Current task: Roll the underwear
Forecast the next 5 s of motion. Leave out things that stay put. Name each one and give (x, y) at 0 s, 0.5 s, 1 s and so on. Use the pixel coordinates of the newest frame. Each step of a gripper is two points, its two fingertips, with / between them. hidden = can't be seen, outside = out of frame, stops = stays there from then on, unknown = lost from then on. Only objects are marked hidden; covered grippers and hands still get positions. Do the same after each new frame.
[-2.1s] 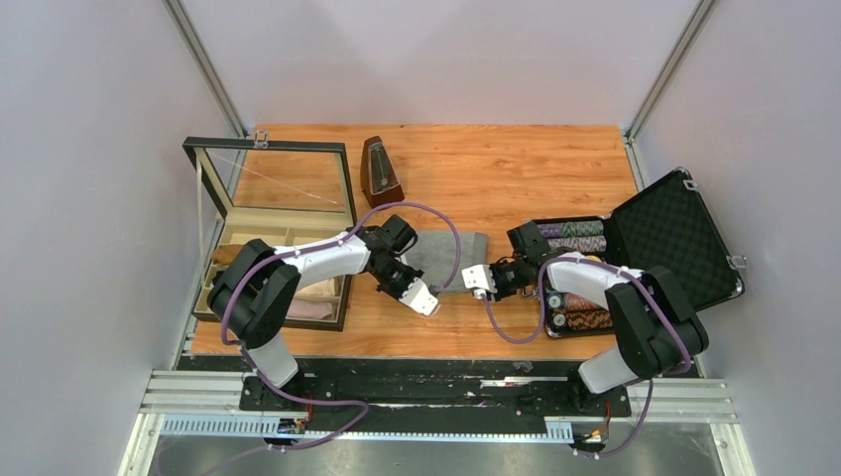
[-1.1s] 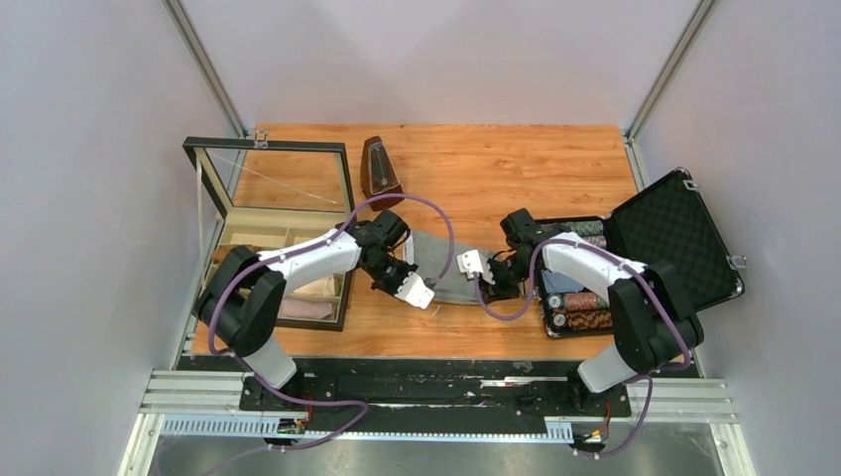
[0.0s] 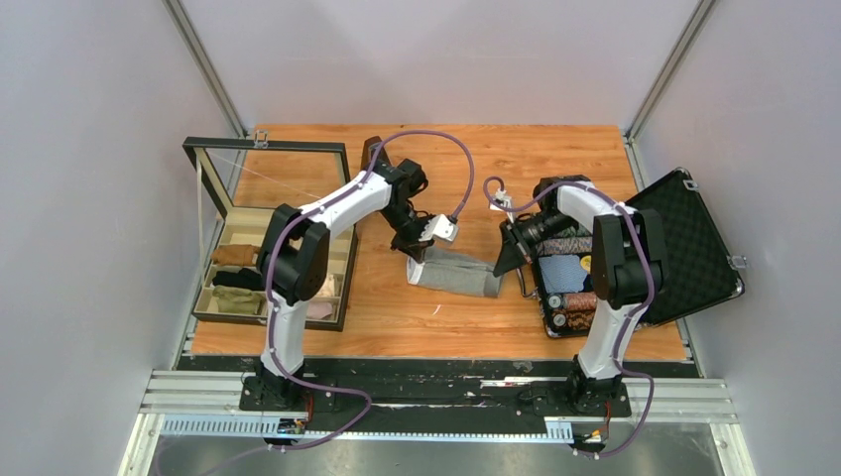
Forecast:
robot's left gripper: (421, 261)/(421, 261) (425, 246)/(425, 246) (427, 238)/(427, 238) (426, 207)/(429, 217) (411, 196)/(425, 209) (408, 255)/(421, 267) (415, 262)/(425, 273) (426, 233)/(435, 247) (409, 225)/(414, 247) (433, 282)/(421, 302) (452, 293)/(440, 307)
robot's right gripper: (495, 273)/(495, 273) (497, 266)/(497, 266) (496, 262)/(497, 262) (498, 249)/(510, 245) (480, 243)/(493, 226) (483, 258)/(493, 247) (488, 268)/(491, 265) (469, 285)/(476, 283) (481, 273)/(487, 269) (477, 266)/(477, 265) (477, 292)/(478, 291)

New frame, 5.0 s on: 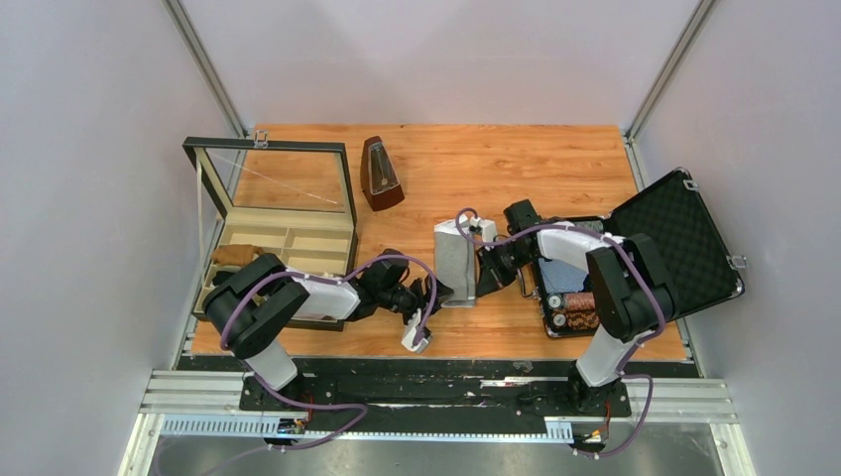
grey underwear: (455, 263) (455, 263) (455, 263) (455, 260) (453, 254) (453, 250) (450, 249) (447, 250) (448, 267) (448, 282) (444, 283)
robot's left gripper: (453, 294)/(441, 307) (457, 297)/(448, 308) (452, 303)/(451, 305) (453, 296)/(453, 296) (452, 289)/(452, 289) (453, 284)/(453, 284) (451, 281)/(451, 281) (438, 276)/(432, 293) (414, 273)/(411, 294) (417, 285)/(412, 304) (434, 301)/(424, 316)
robot's right gripper: (477, 294)/(478, 293) (474, 301)/(474, 300) (476, 301)/(477, 300) (481, 329)/(482, 292) (461, 314)/(463, 278) (454, 308)/(456, 280) (452, 296)/(453, 279) (445, 278)/(445, 274) (448, 299)/(448, 295) (457, 307)/(457, 305) (444, 301)/(444, 300)

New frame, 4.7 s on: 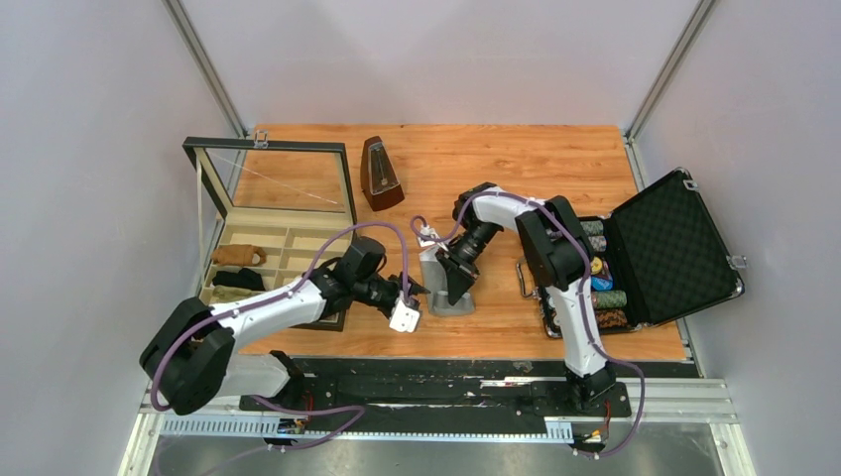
robot's right gripper: (451, 303)/(451, 302) (442, 301)/(442, 301) (440, 299)/(441, 300) (459, 276)/(466, 266) (468, 307)/(464, 275) (455, 312)/(447, 284) (449, 309)/(442, 284) (446, 305)/(442, 289) (441, 303)/(439, 297) (448, 308)/(446, 304) (457, 309)/(457, 306)

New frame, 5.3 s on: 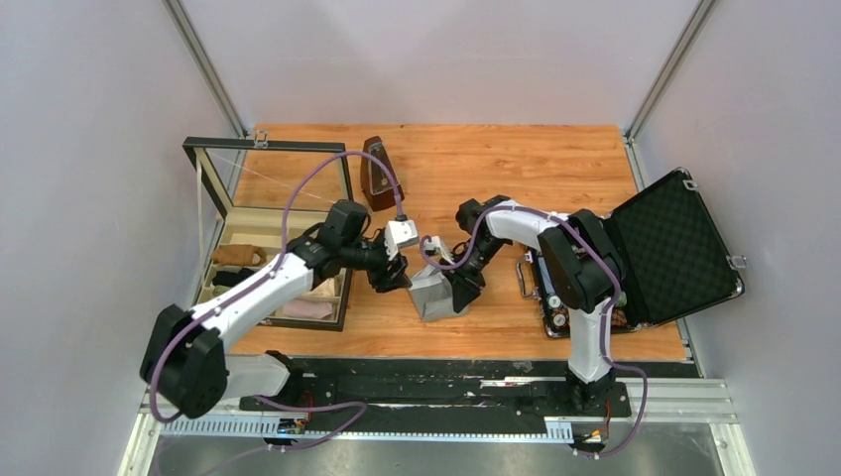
grey underwear: (436, 293) (421, 292) (420, 293) (418, 292) (419, 291) (429, 289) (450, 287) (454, 303) (453, 299) stops
robot's left gripper: (406, 266)/(411, 284) (379, 254)/(386, 271) (410, 302)/(404, 323) (414, 308)/(405, 327) (414, 300)/(404, 319) (419, 296)/(419, 296) (442, 296)/(442, 296) (450, 320)/(450, 320) (451, 319)/(451, 319) (435, 276)/(437, 285) (431, 275)/(429, 294)
robot's right gripper: (456, 311)/(455, 307) (436, 307)/(435, 304) (429, 310)/(431, 310) (426, 308)/(428, 309) (426, 307)/(427, 308) (425, 293)/(432, 300) (491, 256)/(505, 232) (472, 332)/(466, 299) (458, 321)/(456, 311) (456, 300)/(456, 295) (458, 295)/(459, 294)

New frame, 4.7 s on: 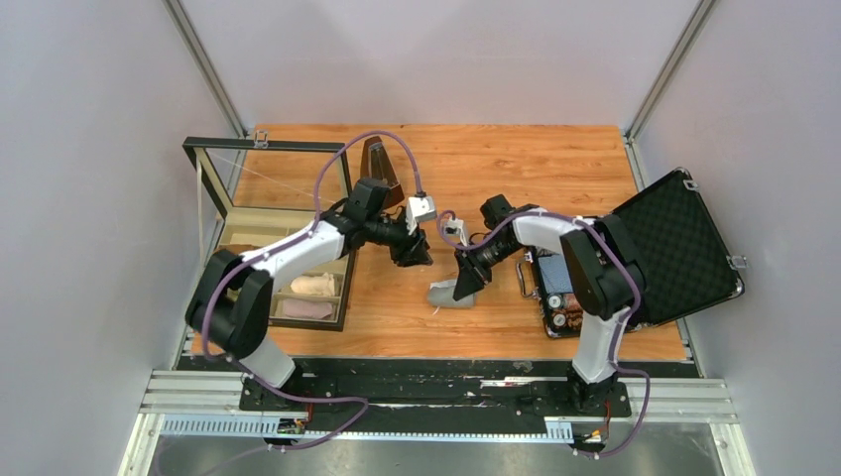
grey underwear: (451, 295) (455, 296) (456, 296) (460, 294) (468, 290) (476, 290) (472, 302) (468, 307) (464, 306) (456, 302) (455, 298)
robot's left gripper: (430, 250)/(433, 263) (434, 275)/(428, 297) (448, 287)/(437, 307) (458, 286)/(448, 303) (459, 289)/(456, 292) (473, 281)/(470, 284) (463, 307)/(461, 310) (466, 313)/(465, 315) (465, 308)/(464, 311) (440, 291)/(439, 313) (416, 260)/(432, 284)
robot's right gripper: (454, 298)/(455, 295) (457, 294)/(459, 295) (456, 293)/(458, 294) (458, 291)/(460, 292) (461, 287)/(467, 292) (498, 224)/(521, 203) (513, 288)/(531, 259) (485, 335)/(485, 302) (473, 318)/(472, 304) (464, 310)/(463, 302) (460, 300)/(461, 294)

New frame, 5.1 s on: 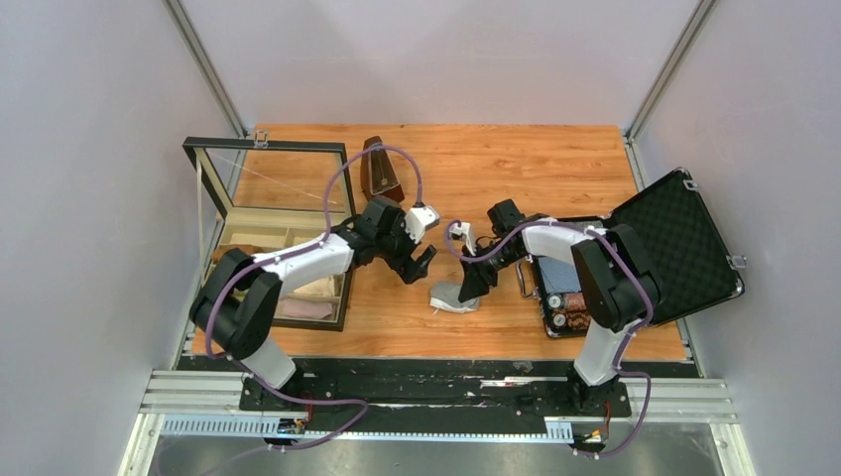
grey underwear: (455, 297) (457, 285) (456, 271) (460, 263) (456, 242) hidden hidden (315, 255) (315, 261) stops
robot's left gripper: (406, 249)/(425, 272) (421, 251)/(425, 286) (451, 261)/(440, 295) (453, 250)/(447, 274) (448, 257)/(448, 257) (425, 214)/(425, 217) (327, 230)/(327, 234) (306, 249)/(304, 252) (308, 257)/(306, 260) (307, 264)/(306, 267) (310, 263)/(309, 266)
robot's right gripper: (460, 299)/(461, 295) (461, 284)/(462, 286) (456, 267)/(457, 272) (455, 262)/(456, 268) (455, 254)/(456, 268) (481, 221)/(481, 243) (486, 228)/(497, 225) (486, 241)/(501, 231) (494, 229)/(512, 210) stops

